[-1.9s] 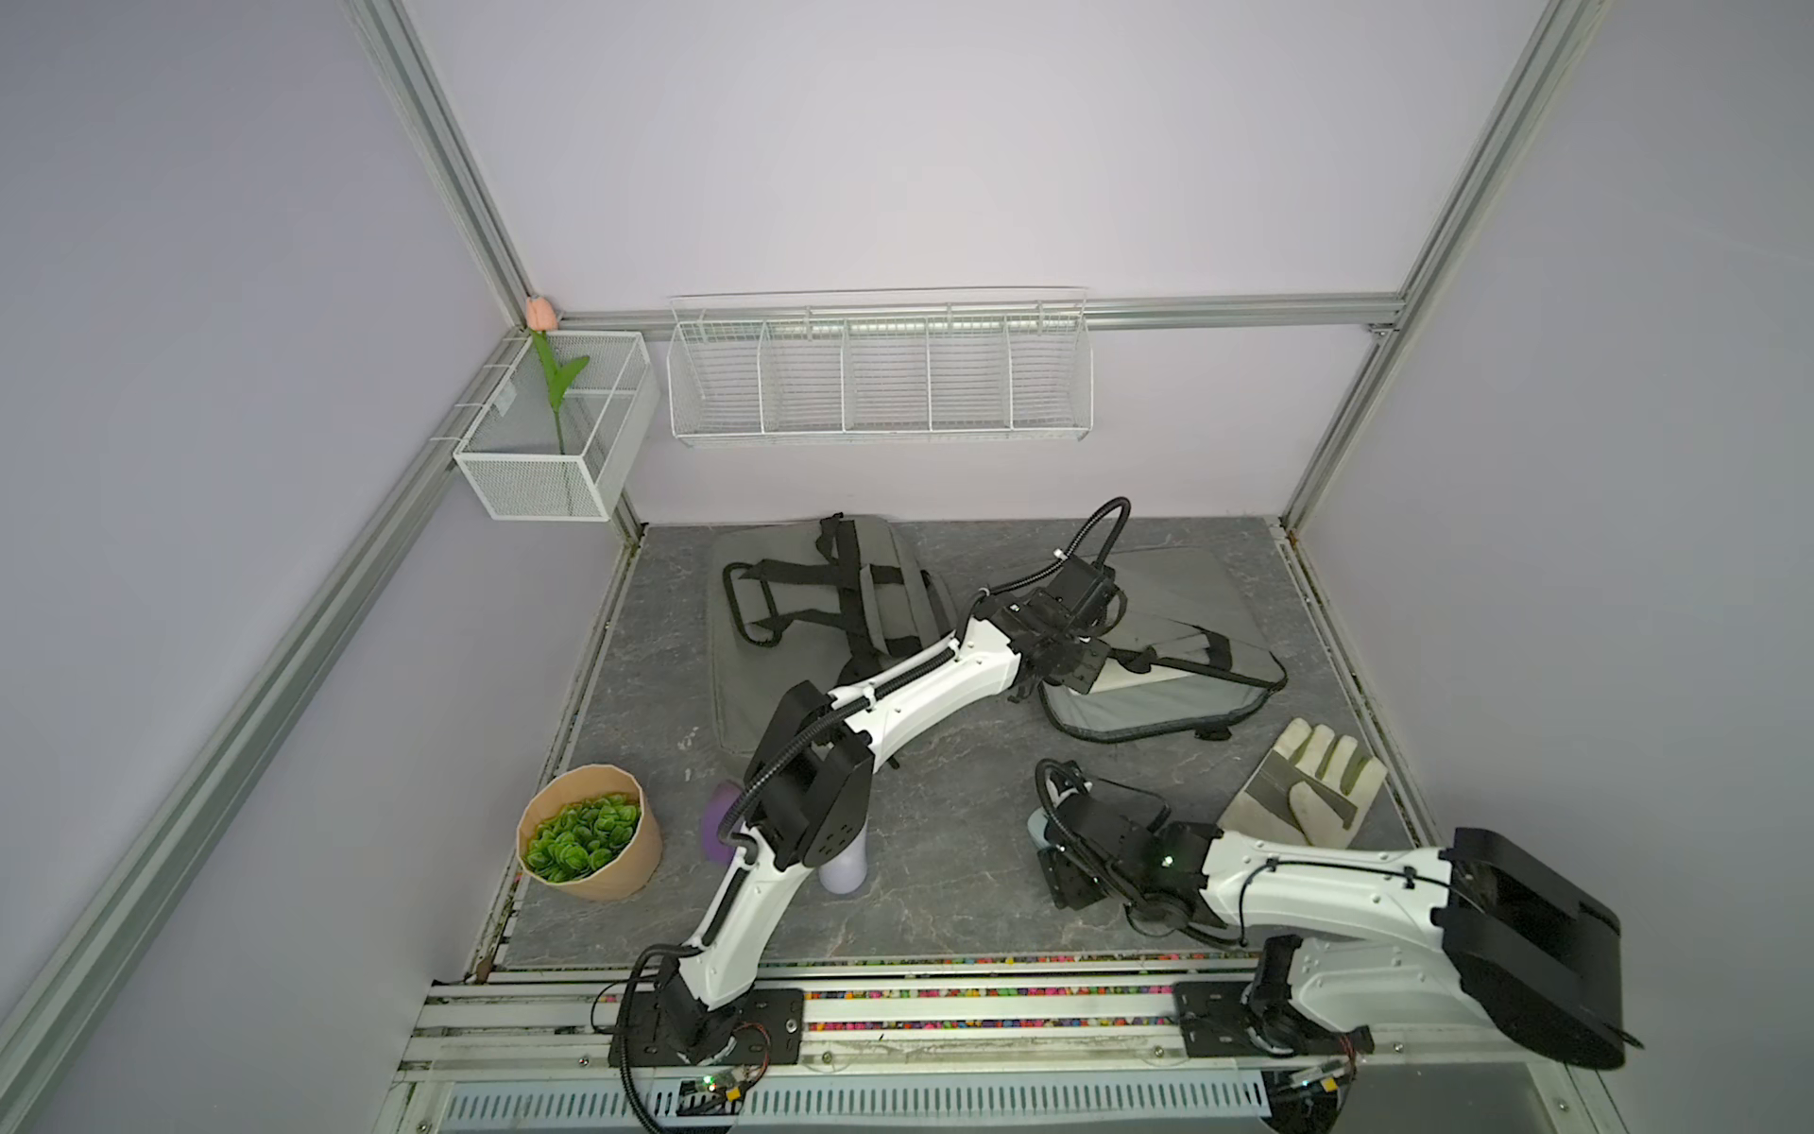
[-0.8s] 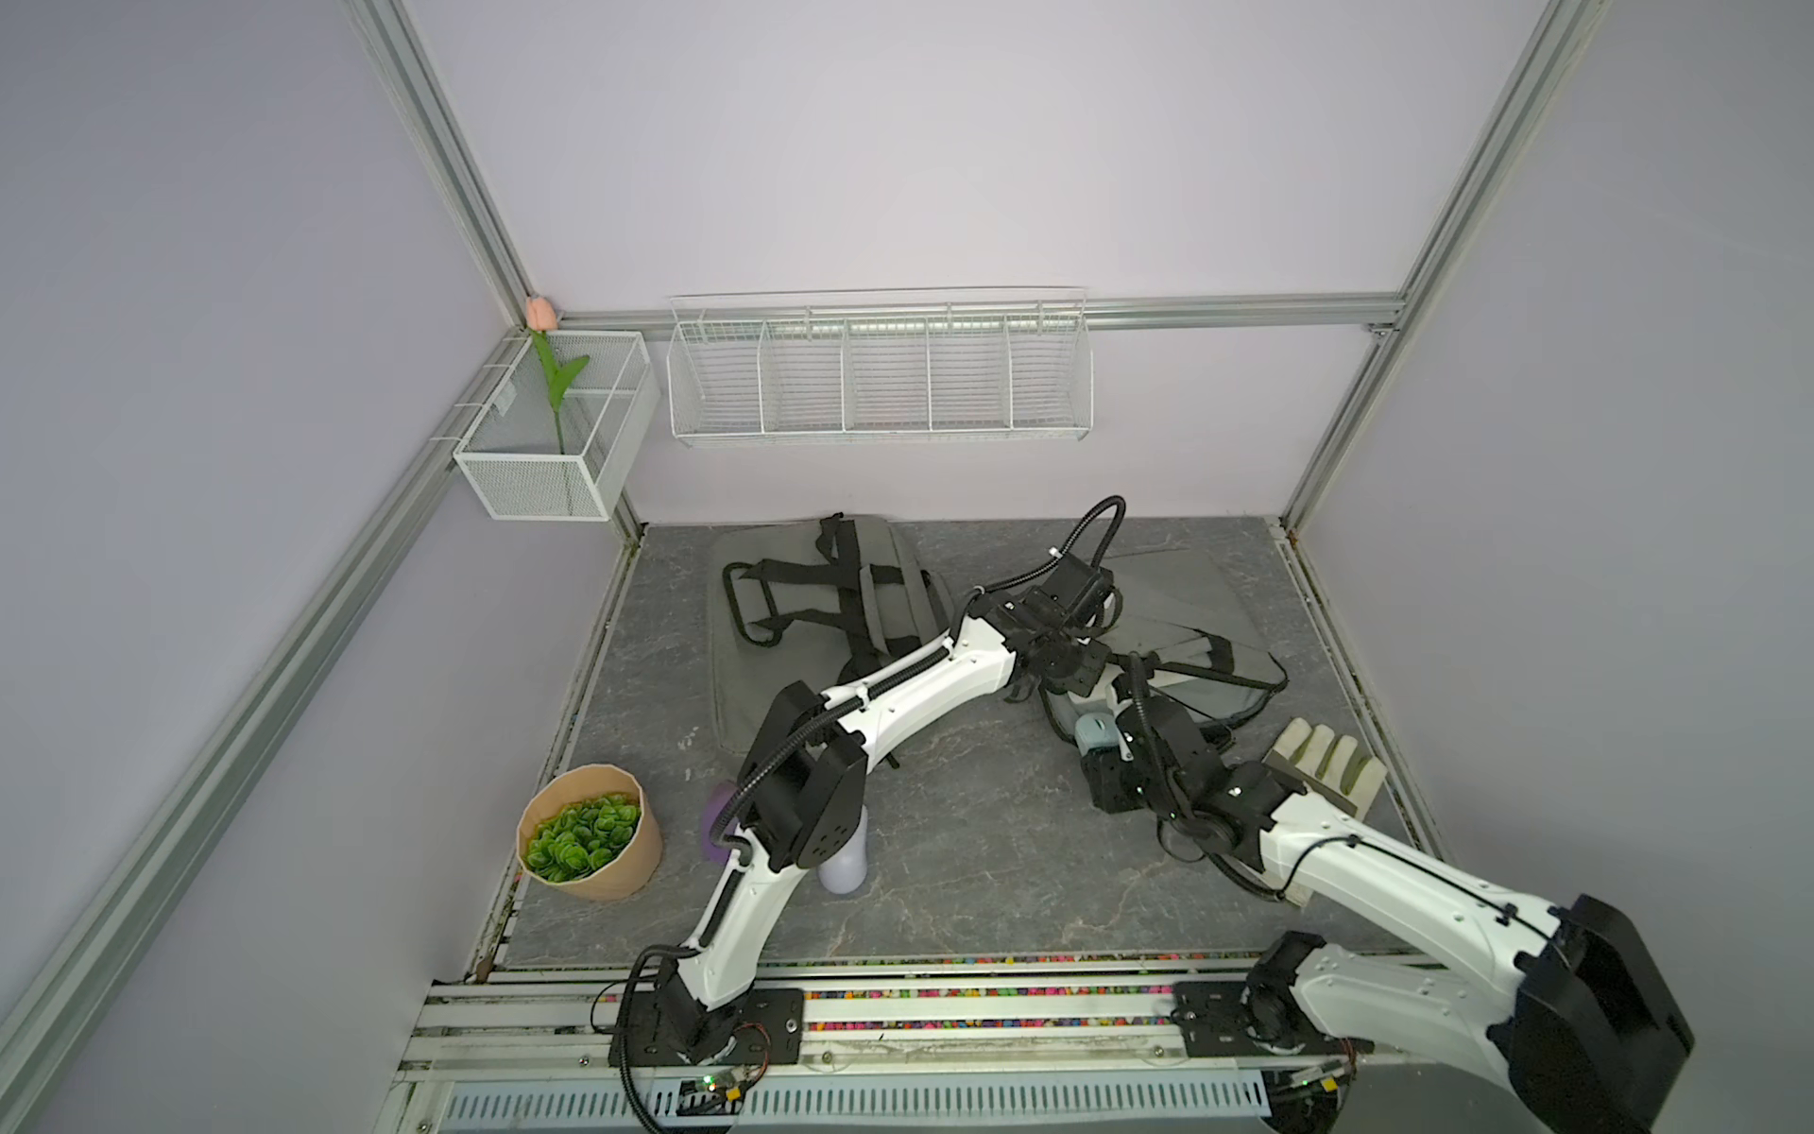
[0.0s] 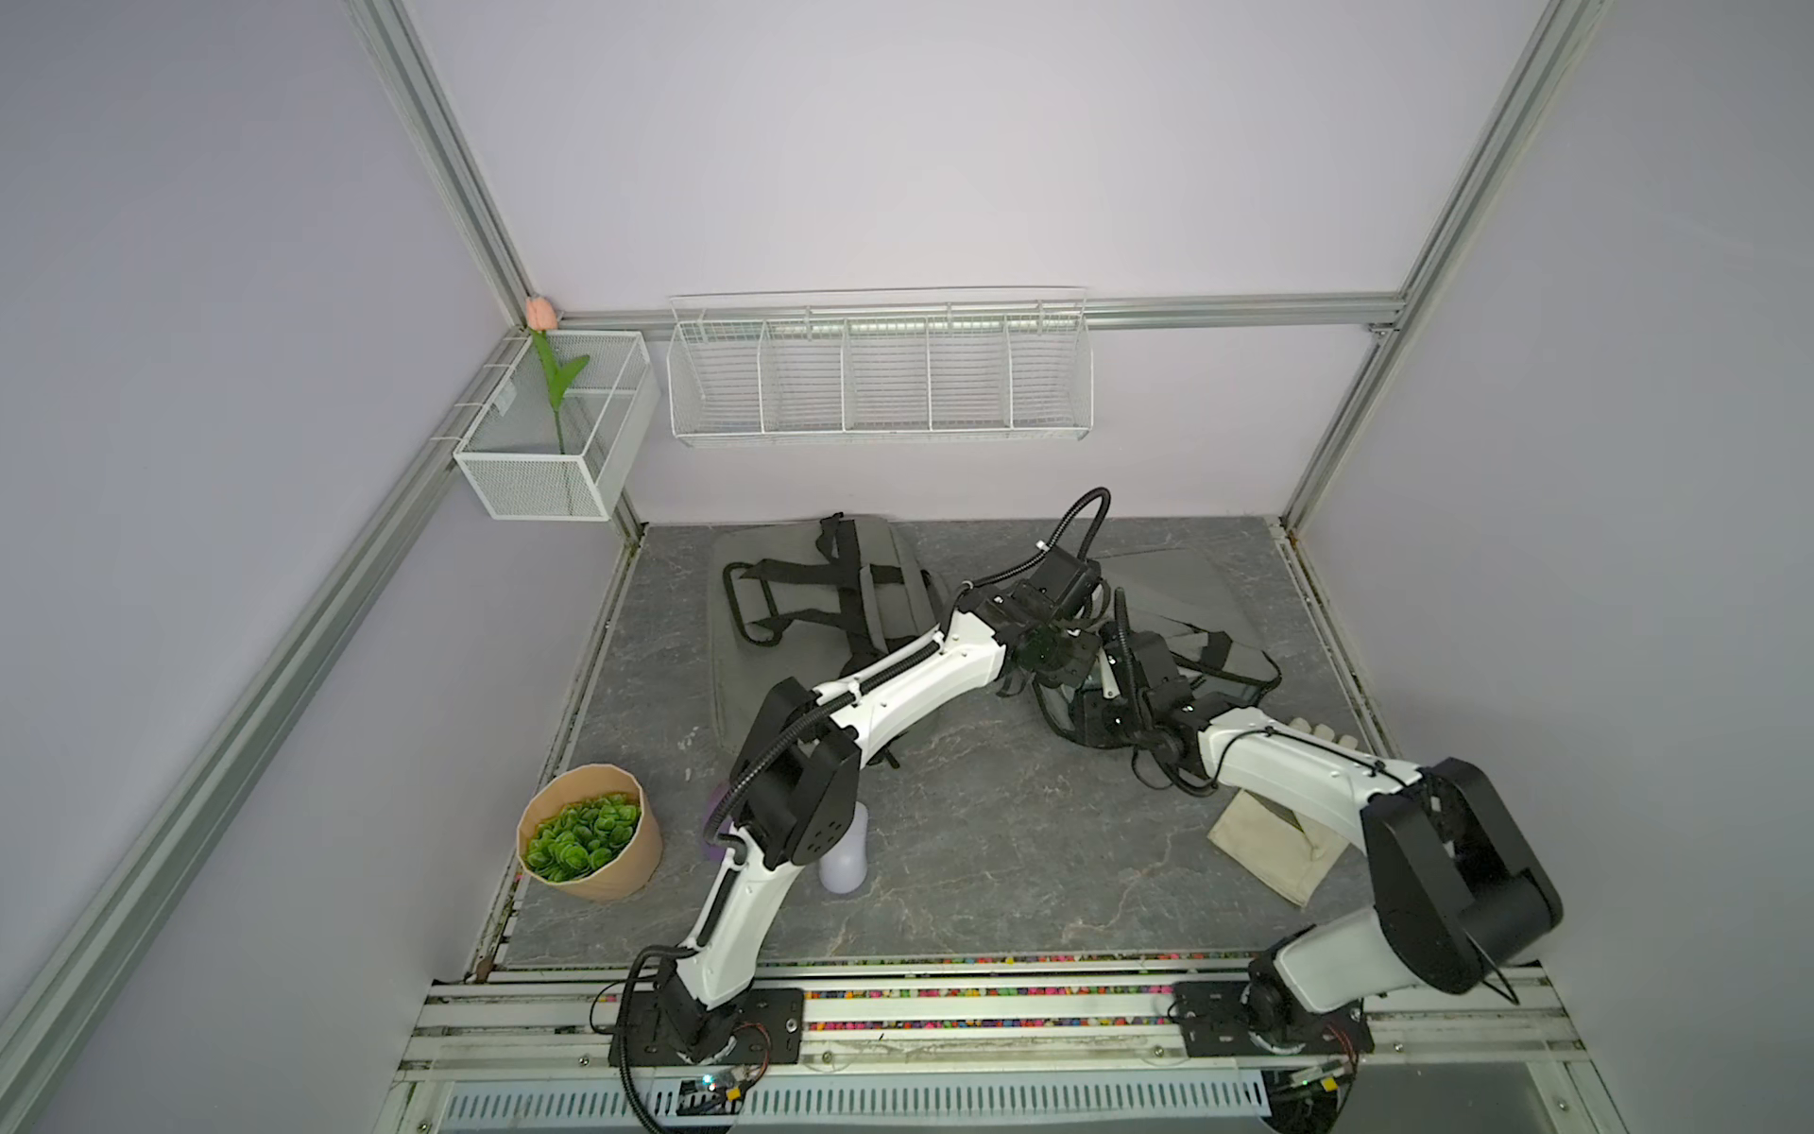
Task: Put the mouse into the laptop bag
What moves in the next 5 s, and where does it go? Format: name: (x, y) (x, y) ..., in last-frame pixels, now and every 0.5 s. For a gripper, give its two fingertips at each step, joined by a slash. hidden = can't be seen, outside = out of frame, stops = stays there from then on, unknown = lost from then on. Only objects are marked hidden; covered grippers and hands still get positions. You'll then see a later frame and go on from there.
grey laptop bag: (1139, 638) (1127, 634) (1121, 633) (1123, 635) (1111, 632) stops
robot's right gripper: (1074, 712)/(1110, 709) (1047, 692)/(1098, 689) (1077, 698)/(1134, 697) (1107, 744)/(1157, 751) (1089, 723)/(1109, 728) (1094, 705)/(1109, 708) (1155, 705)/(1156, 705) (1138, 705)/(1139, 706) (1065, 686)/(1065, 687) (1081, 695)/(1082, 696) (1077, 726)/(1078, 727)

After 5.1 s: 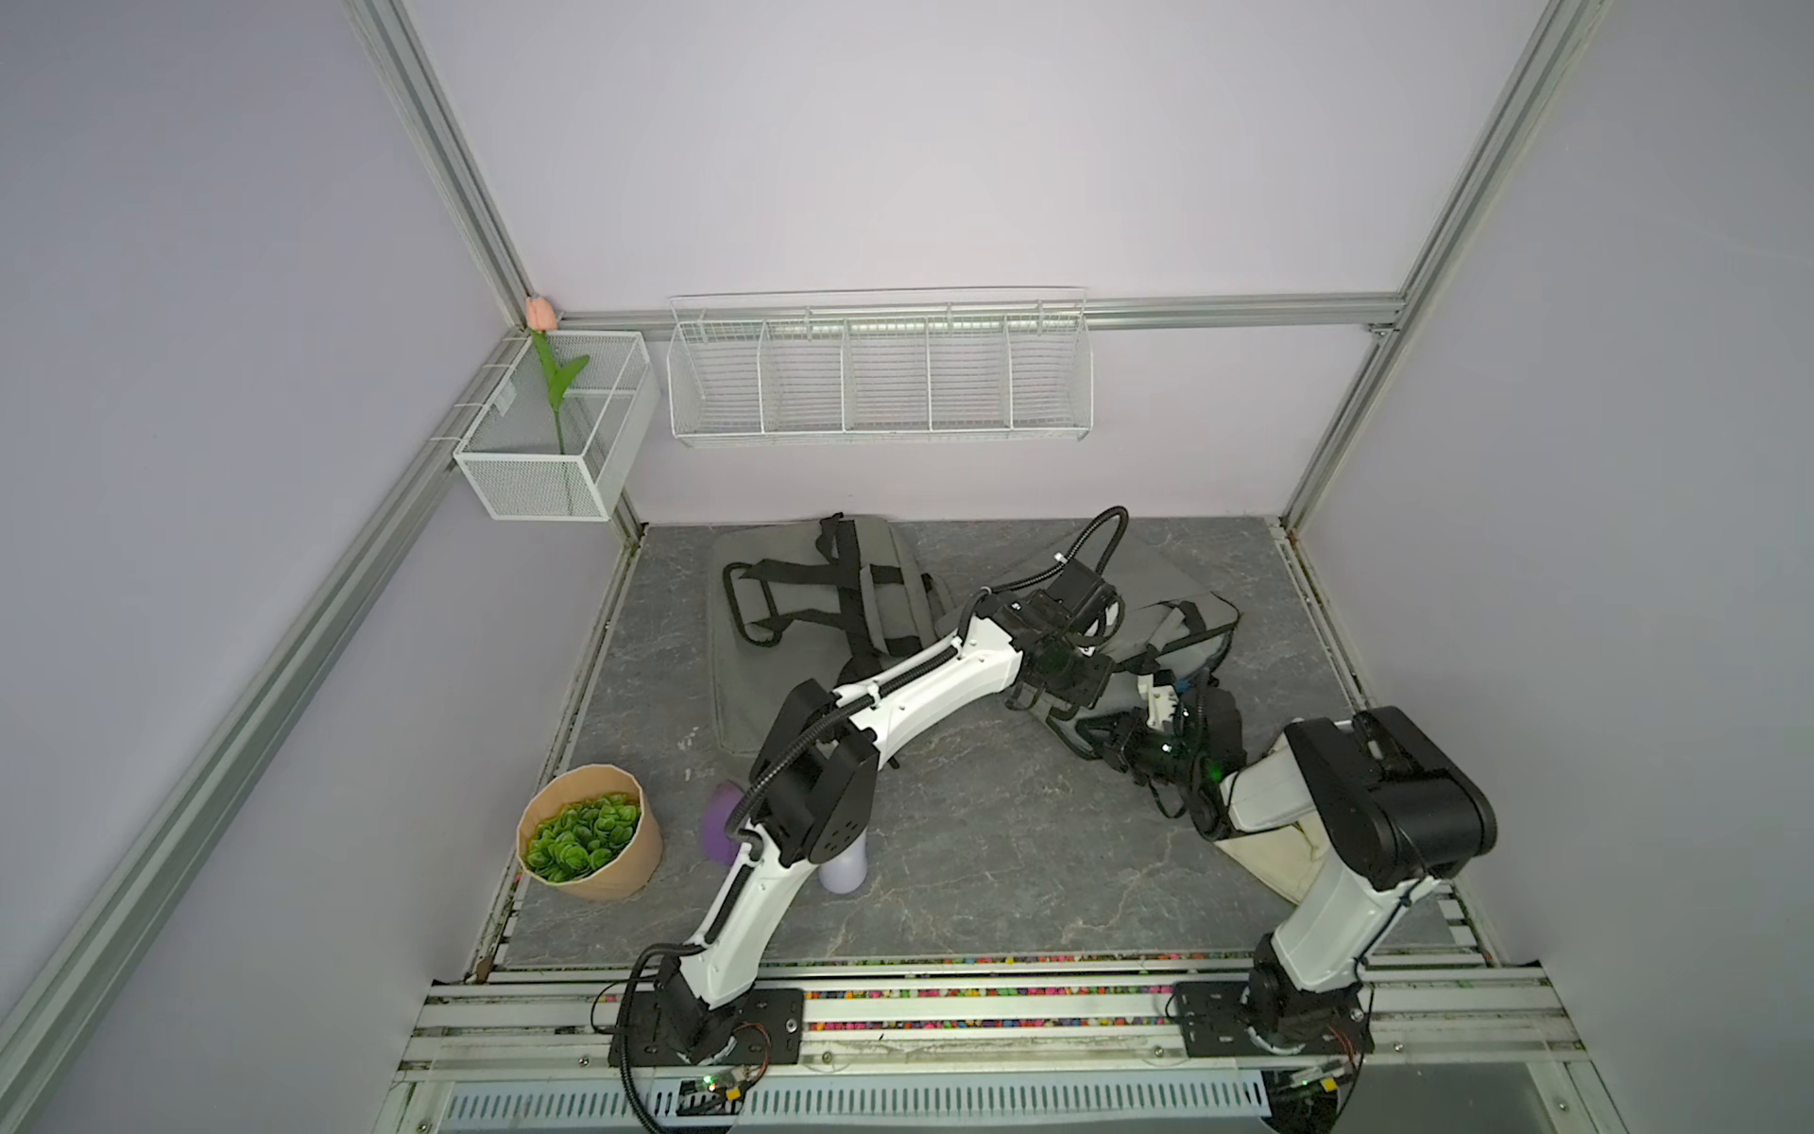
robot's left gripper: (1092, 689)/(1093, 689) (1085, 682)/(1086, 682) (1099, 690)/(1099, 690) (1101, 688)/(1101, 688) (1102, 688)/(1102, 689) (1095, 684)/(1131, 698) (1162, 619)/(1165, 621) (1153, 636)/(1158, 638) (1147, 655)/(1150, 656) stops
robot's right gripper: (1076, 726)/(1077, 727) (1053, 693)/(1054, 695) (1071, 717)/(1072, 718) (1087, 687)/(1088, 688) (1077, 700)/(1078, 701) (1162, 676)/(1172, 684) (1226, 656)/(1252, 678) (1244, 618)/(1269, 638) (1250, 611)/(1271, 625) stops

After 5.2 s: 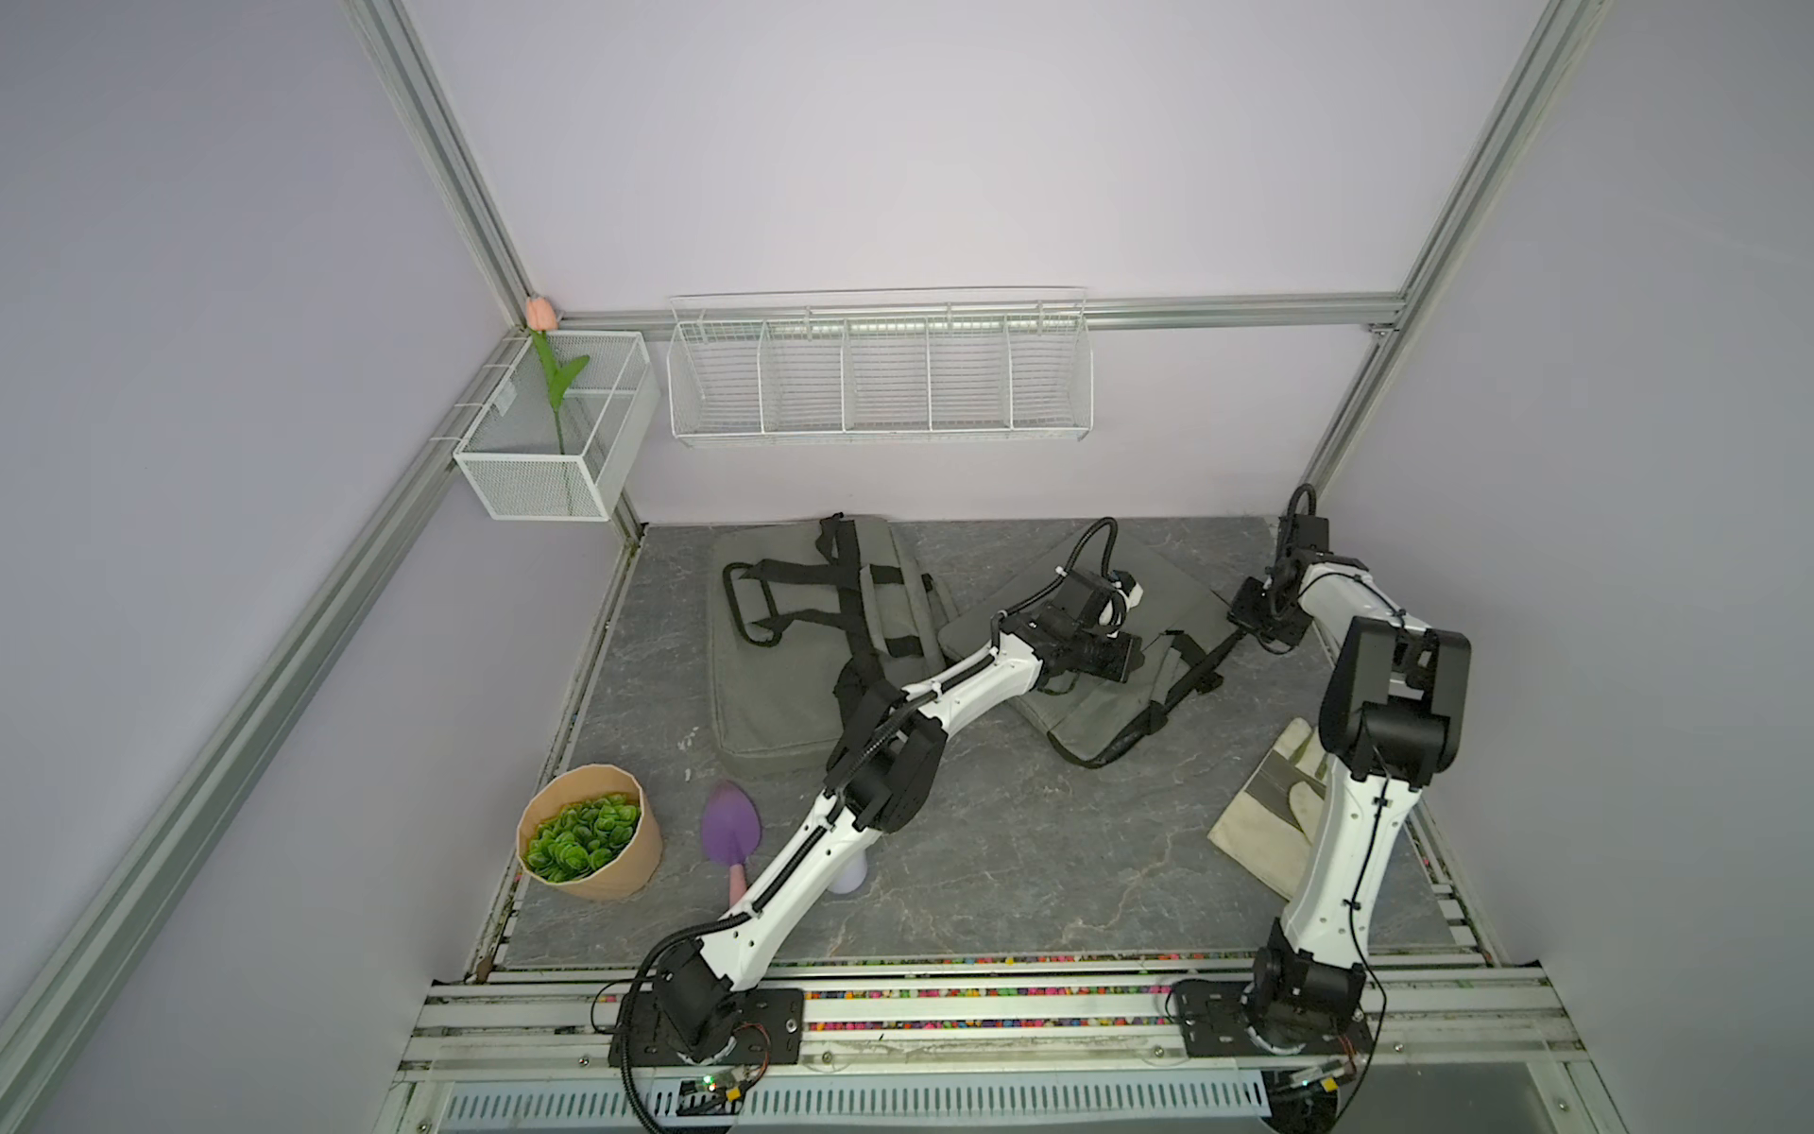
grey laptop bag: (1100, 641) (1100, 646) (1100, 646) (1100, 646) (1099, 646) (1098, 646) (1097, 646) (1096, 646) (1074, 642) (1042, 635) (1043, 635)
robot's right gripper: (1250, 628)/(1252, 629) (1258, 653)/(1260, 654) (1262, 671)/(1275, 677) (1264, 661)/(1279, 670) (1244, 667)/(1258, 673) (1249, 669)/(1260, 674) (1251, 674)/(1256, 676) (1237, 679)/(1239, 680) (1207, 694)/(1208, 695) (1165, 712)/(1167, 713) (1177, 696)/(1179, 697)

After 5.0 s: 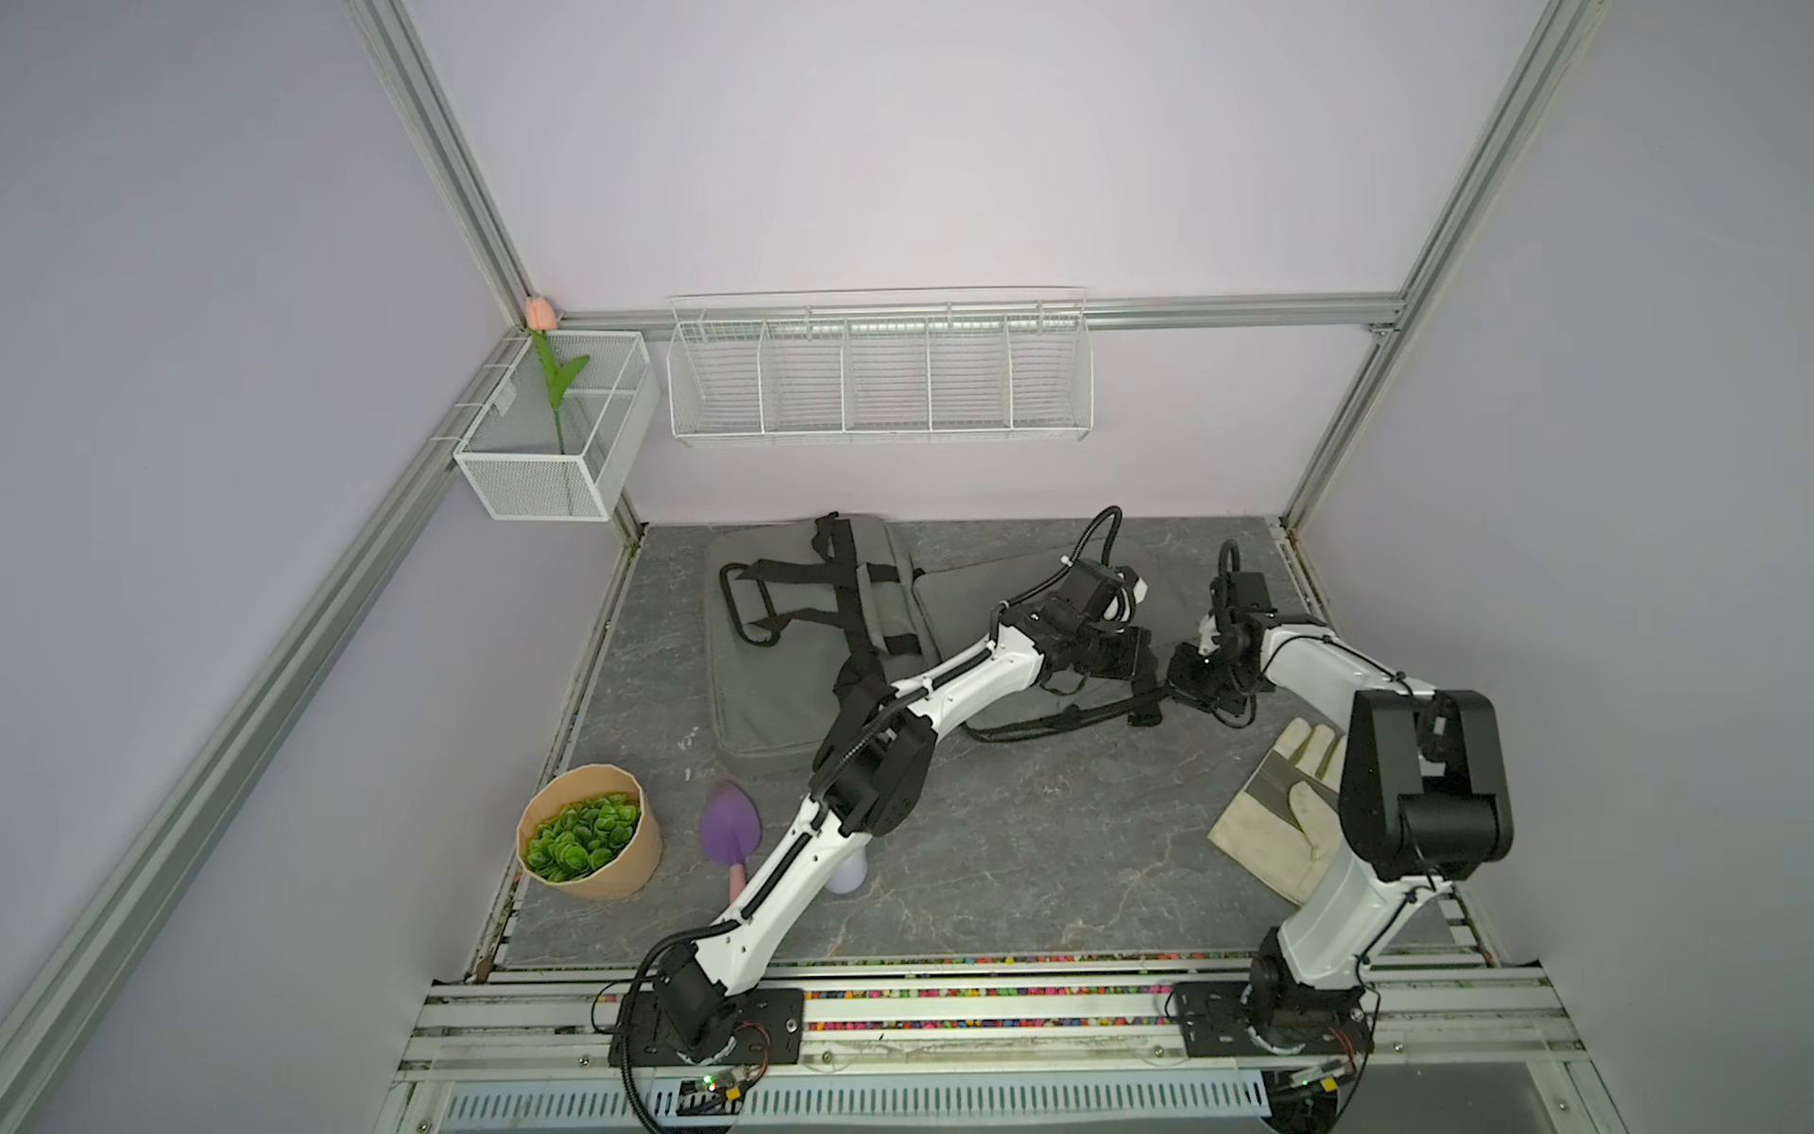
grey laptop bag: (1040, 635) (1076, 630) (1081, 632) (1050, 629) (1035, 627) (1035, 627) (1057, 627) (1078, 627) (1082, 629) stops
robot's left gripper: (1159, 667)/(1160, 667) (1104, 593)/(1105, 593) (1057, 667)/(1057, 667) (1069, 698)/(1070, 698) (1078, 709)/(1079, 708) (1080, 711)/(1080, 711) (1061, 614)/(1078, 615) (963, 605)/(978, 604) (966, 620)/(967, 620) (988, 644)/(989, 644) (988, 669)/(989, 669)
robot's right gripper: (1176, 696)/(1179, 697) (1222, 652)/(1223, 654) (1198, 668)/(1200, 669) (1169, 696)/(1171, 697) (1133, 697)/(1135, 698) (1143, 697)/(1145, 697) (1180, 674)/(1181, 675) (1196, 664)/(1197, 665) (1174, 666)/(1176, 667) (1166, 706)/(1168, 707) (1200, 662)/(1220, 670)

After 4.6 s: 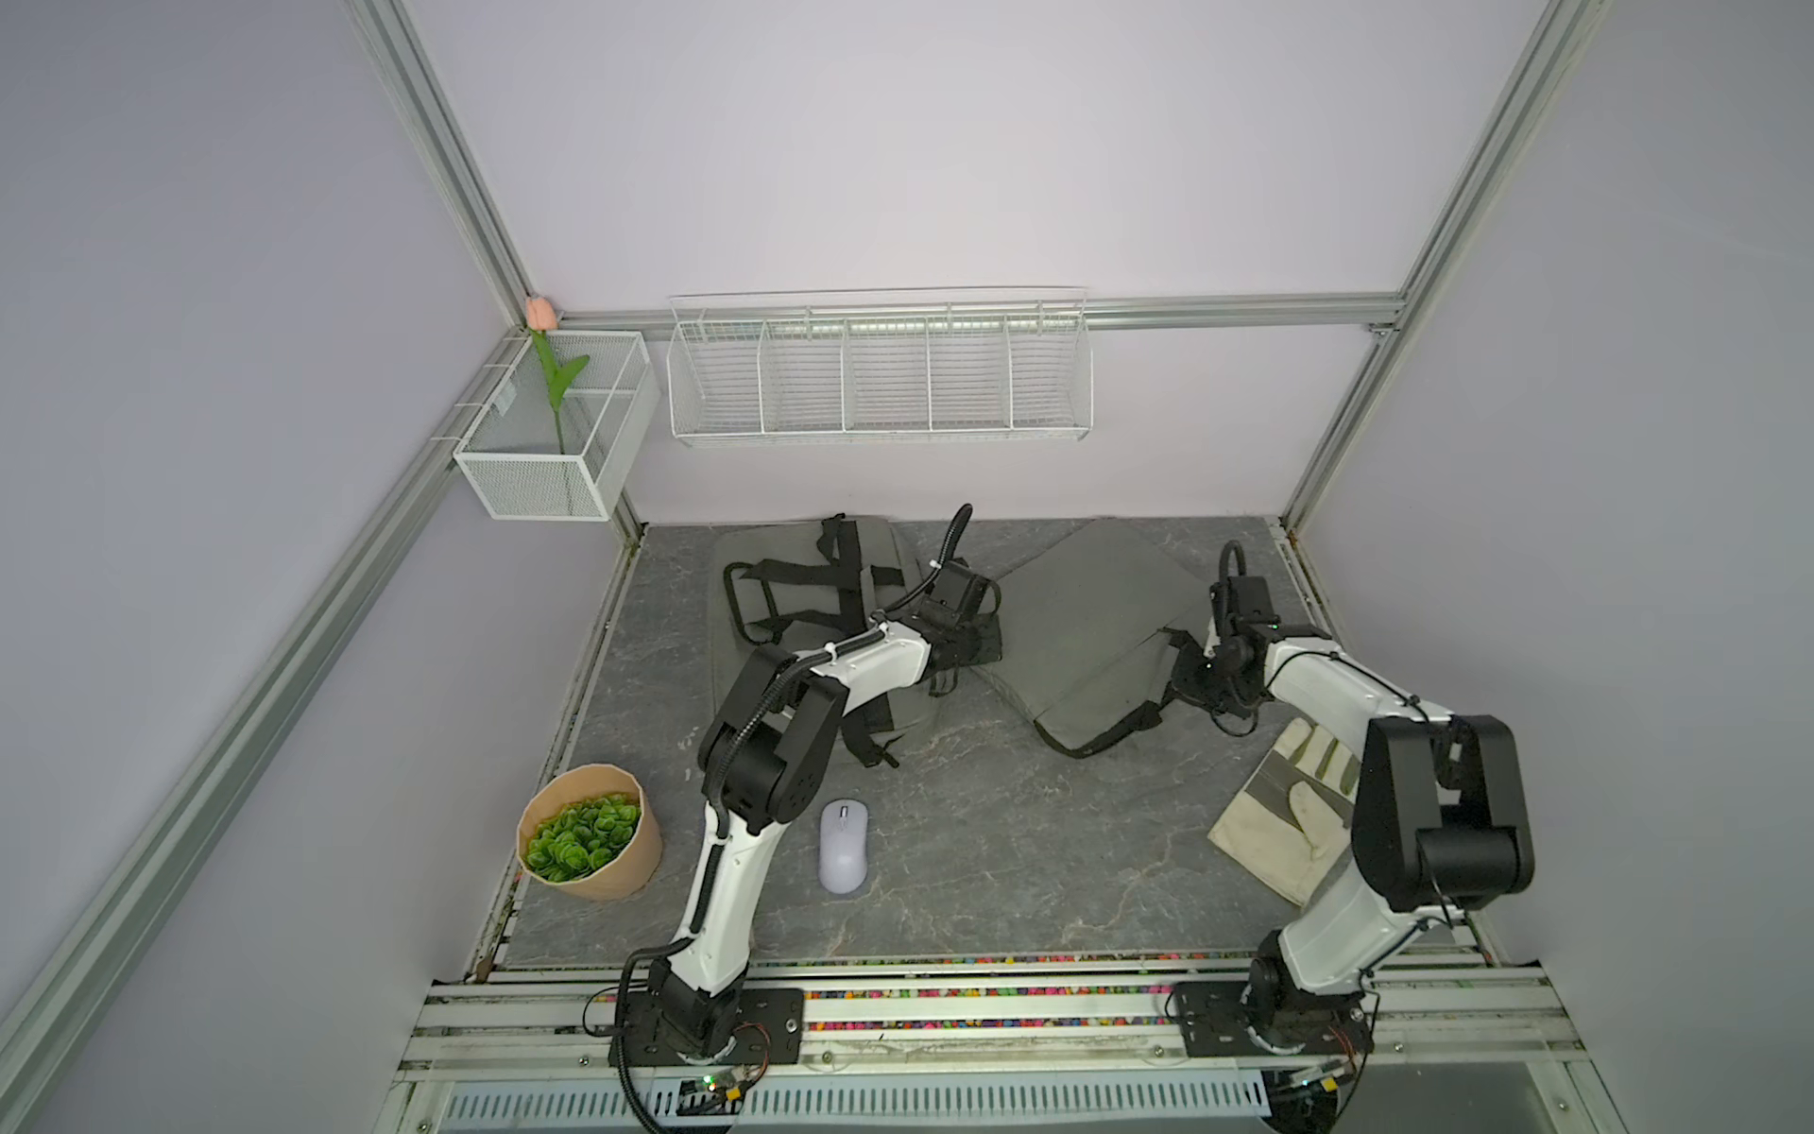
robot's left gripper: (987, 646)/(988, 646) (992, 678)/(993, 677) (1033, 638)/(1033, 638) (1110, 639)/(1110, 640) stops
robot's right gripper: (1185, 694)/(1191, 696) (1203, 663)/(1222, 670) (1220, 642)/(1238, 647) (1207, 632)/(1223, 638) (1208, 641)/(1214, 643) stops

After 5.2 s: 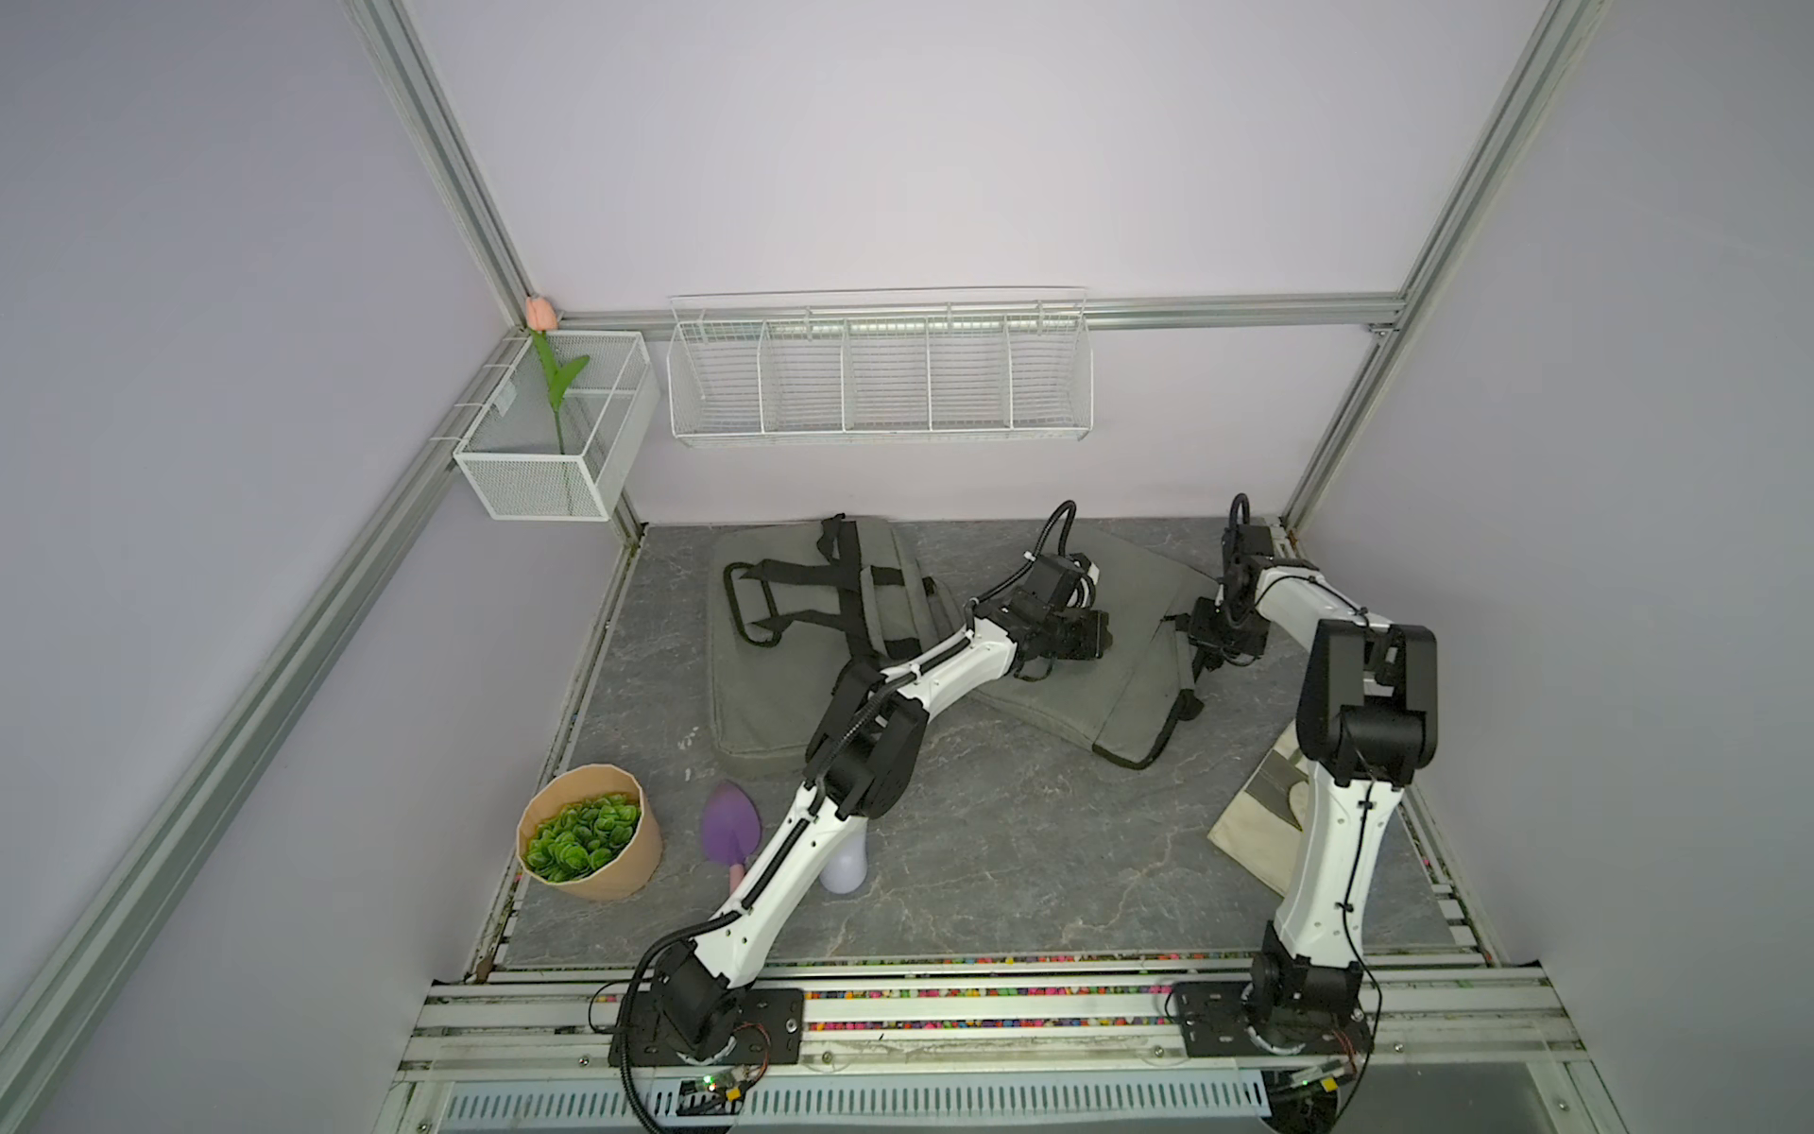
grey laptop bag: (1094, 644) (1091, 644) (1085, 649) (1081, 650) (1076, 652) (1066, 645) (1054, 635) stops
robot's right gripper: (1211, 648)/(1214, 649) (1204, 662)/(1206, 663) (1193, 687)/(1195, 687) (1192, 672)/(1194, 673) (1168, 719)/(1170, 719) (1157, 694)/(1160, 694) (1154, 657)/(1155, 658) (1154, 664)/(1155, 665) (1155, 699)/(1157, 700) (1160, 711)/(1162, 712) (1137, 735)/(1139, 736)

